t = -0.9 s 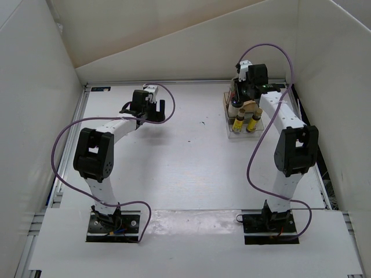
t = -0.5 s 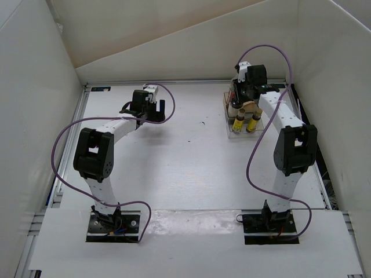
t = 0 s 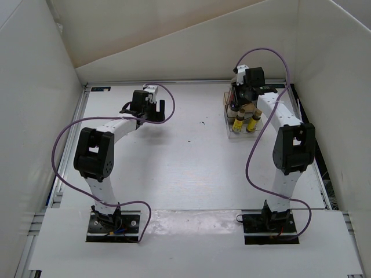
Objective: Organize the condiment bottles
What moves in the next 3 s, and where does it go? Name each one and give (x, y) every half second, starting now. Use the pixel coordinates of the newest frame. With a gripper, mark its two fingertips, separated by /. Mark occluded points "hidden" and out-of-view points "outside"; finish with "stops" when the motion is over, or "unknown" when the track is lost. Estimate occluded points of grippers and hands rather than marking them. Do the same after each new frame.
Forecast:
robot's left gripper: (149, 116)/(164, 118) (149, 118)/(165, 120) (150, 118)/(165, 120) (148, 119)/(164, 121) (147, 122)/(163, 124) (137, 122)/(155, 125) (135, 124)/(153, 127)
robot's right gripper: (234, 102)/(238, 100) (234, 103)/(238, 102) (233, 103)/(243, 100) (224, 90)/(238, 83) (214, 105)/(228, 98) (215, 119)/(228, 111) (215, 125)/(228, 117)

